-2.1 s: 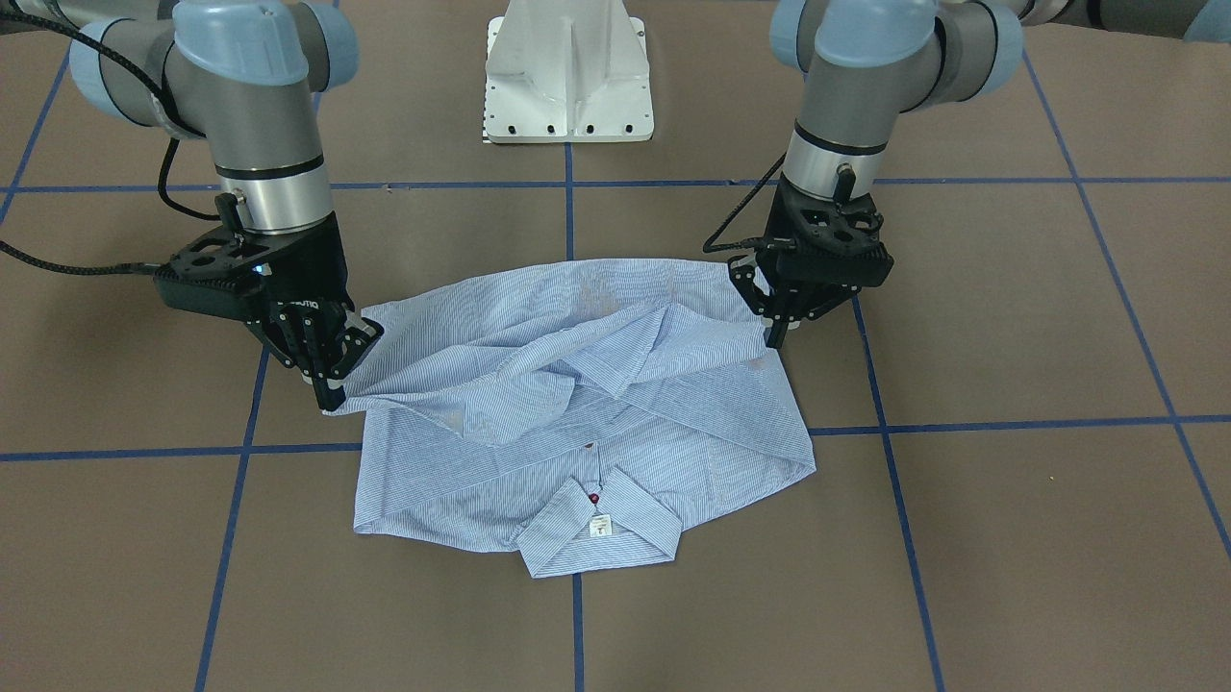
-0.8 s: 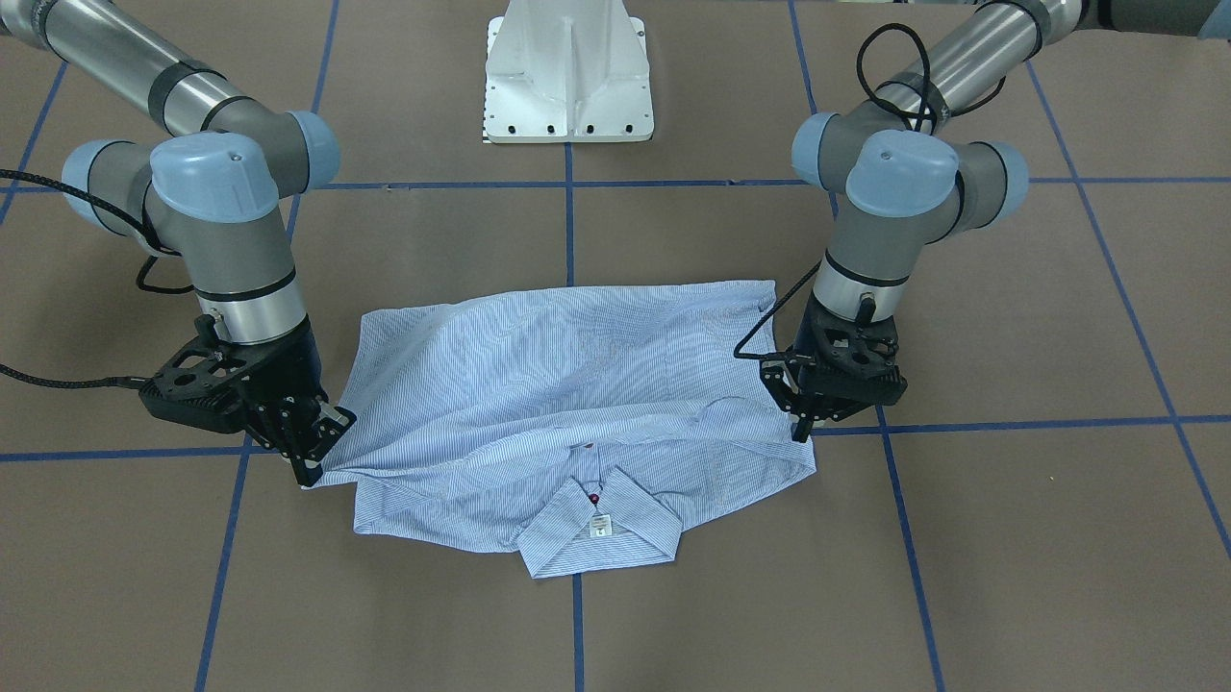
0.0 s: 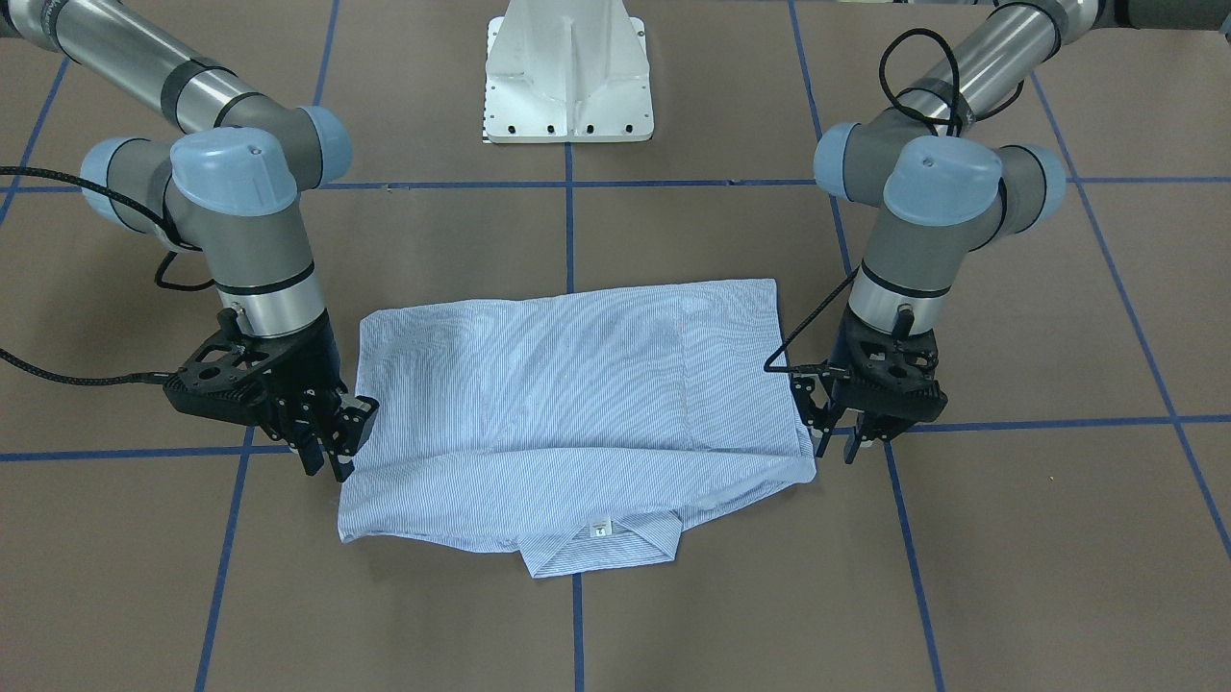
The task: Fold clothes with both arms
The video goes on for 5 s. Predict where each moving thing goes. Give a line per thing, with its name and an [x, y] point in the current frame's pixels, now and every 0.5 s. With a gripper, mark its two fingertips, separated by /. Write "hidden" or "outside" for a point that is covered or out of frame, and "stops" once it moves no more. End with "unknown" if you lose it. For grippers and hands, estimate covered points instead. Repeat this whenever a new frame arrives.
light blue striped shirt: [579, 419] [578, 420] [577, 421] [577, 421] [577, 421] [577, 421] [577, 421] [598, 439] [621, 459] [644, 479] [650, 488]
robot's left gripper: [840, 458]/[822, 454] [874, 416]/[801, 392] [854, 328]/[790, 303] [799, 297]/[744, 277] [772, 291]/[732, 276] [765, 293]/[730, 279] [762, 296]/[738, 288] [762, 301]/[761, 301] [839, 371]/[839, 370] [871, 518]/[870, 518] [858, 612]/[857, 612]
robot's right gripper: [341, 477]/[320, 472] [376, 458]/[303, 450] [379, 451]/[301, 445] [379, 450]/[301, 444] [380, 448]/[302, 442] [380, 448]/[302, 442] [379, 448]/[301, 442] [380, 448]/[302, 442] [383, 446]/[306, 439] [391, 439]/[314, 433] [404, 429]/[328, 424]

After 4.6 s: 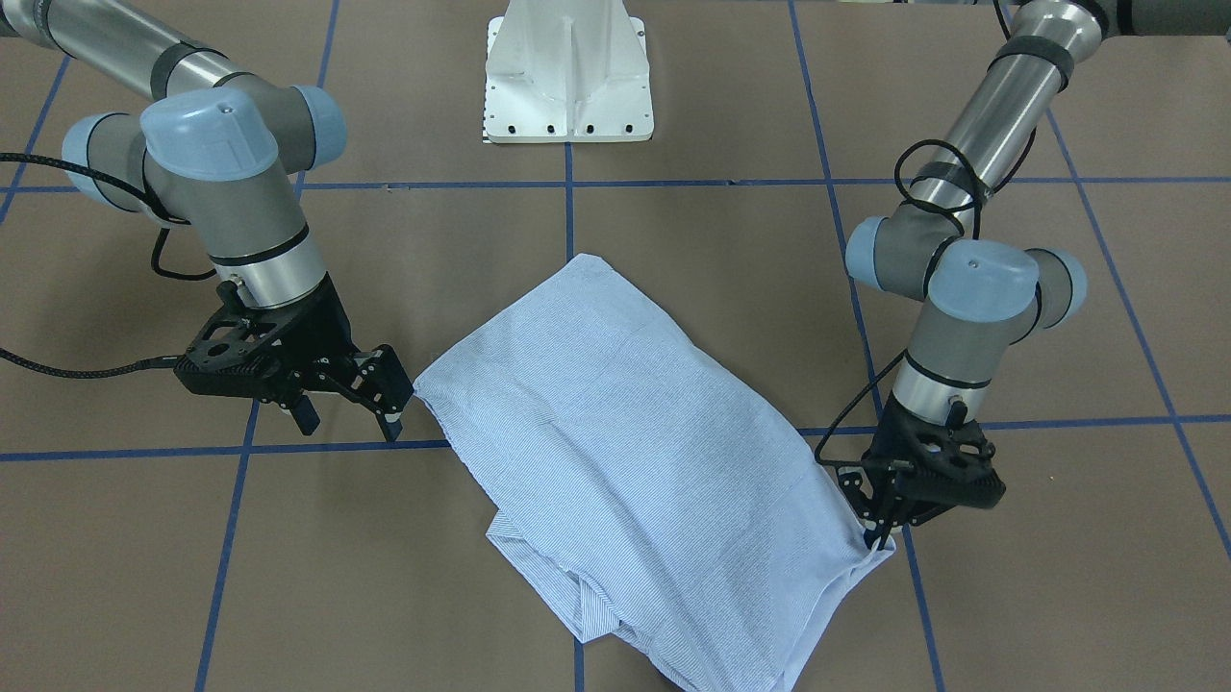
robot's left gripper: [871, 539]/[870, 539] [860, 618]/[858, 618] [914, 584]/[853, 566] [935, 549]/[851, 521] [936, 537]/[853, 509] [937, 526]/[855, 497] [937, 524]/[855, 495] [938, 522]/[856, 494] [938, 522]/[856, 494] [937, 522]/[855, 493] [916, 489]/[837, 461]
robot's right gripper: [393, 438]/[316, 432] [406, 428]/[331, 423] [429, 419]/[359, 405] [457, 394]/[401, 365] [489, 365]/[437, 335] [498, 358]/[449, 329] [495, 371]/[446, 341] [505, 383]/[457, 355] [507, 383]/[465, 358] [497, 377]/[484, 370] [504, 364]/[502, 363]

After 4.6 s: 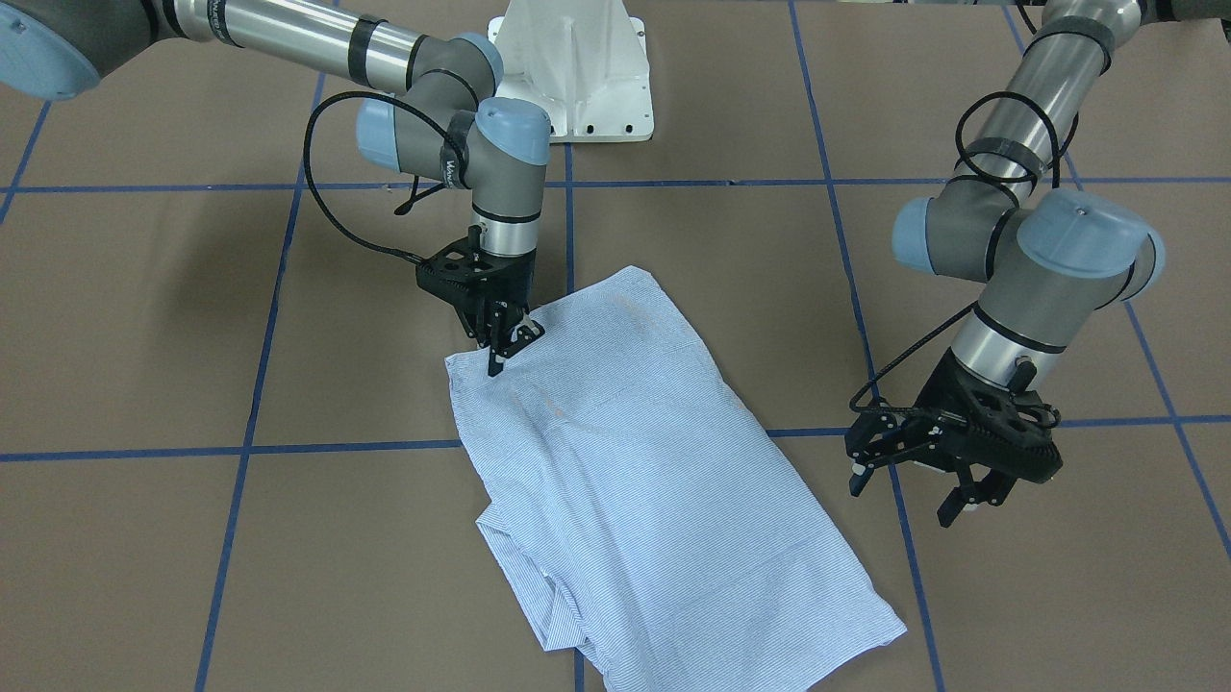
light blue striped shirt: [654, 500] [655, 498] [655, 496] [656, 494] [656, 494] [656, 494] [645, 475] [619, 432] [594, 389] [571, 327] [557, 298]
robot's left gripper: [936, 521]/[855, 492] [900, 469]/[824, 442] [806, 337]/[744, 311] [740, 287]/[691, 277] [694, 275]/[655, 269] [671, 275]/[631, 270] [654, 281]/[641, 280] [633, 260]/[633, 260] [609, 182]/[608, 182] [619, 95]/[618, 94] [648, 173]/[647, 173]
robot's right gripper: [494, 375]/[488, 372] [506, 361]/[504, 360] [513, 352]/[511, 351] [513, 350]/[511, 349] [513, 348]/[510, 347] [511, 348]/[509, 347] [511, 348]/[508, 347] [496, 343]/[493, 342] [480, 225]/[478, 224] [461, 117]/[459, 117] [468, 185]/[465, 184]

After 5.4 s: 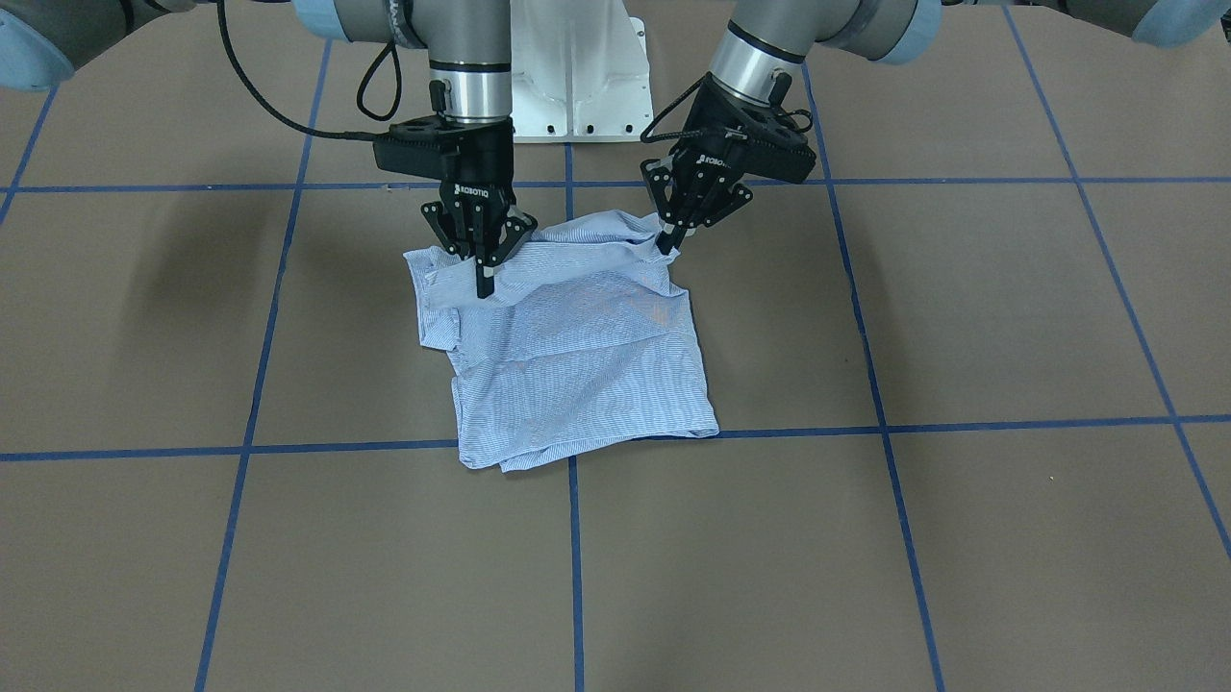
robot's left gripper: [665, 252]/[664, 252] [678, 318]/[678, 318] [680, 375]/[679, 375] [683, 398]/[683, 398] [684, 401]/[678, 401] [733, 393]/[678, 380] [723, 343]/[659, 316] [700, 307]/[647, 268] [691, 314]/[650, 267] [674, 301]/[652, 274] [663, 281]/[662, 280]
robot's right gripper: [484, 296]/[481, 295] [490, 354]/[487, 353] [501, 398]/[498, 397] [498, 403]/[495, 402] [513, 406]/[495, 400] [552, 406]/[486, 388] [559, 396]/[488, 379] stops

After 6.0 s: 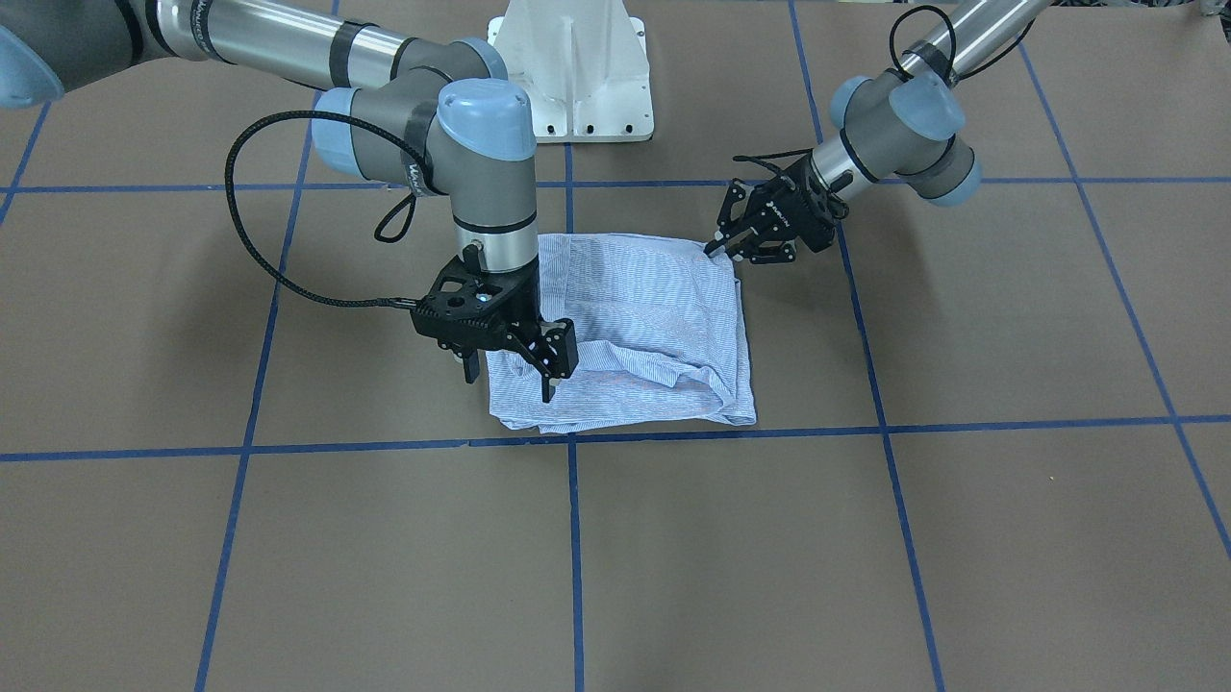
robot's left gripper: [711, 261]/[707, 257] [756, 283]/[711, 247] [716, 286]/[655, 248] [751, 307]/[688, 266] [862, 336]/[797, 288] [903, 341]/[835, 292] [954, 342]/[881, 297] [1204, 355]/[1106, 314] outside outside outside
robot's right gripper: [546, 398]/[476, 381] [546, 398]/[477, 381] [574, 366]/[505, 352] [612, 315]/[544, 315] [619, 358]/[552, 358] [621, 445]/[549, 442] [609, 483]/[526, 478] [383, 454]/[289, 457] [59, 399]/outside outside outside

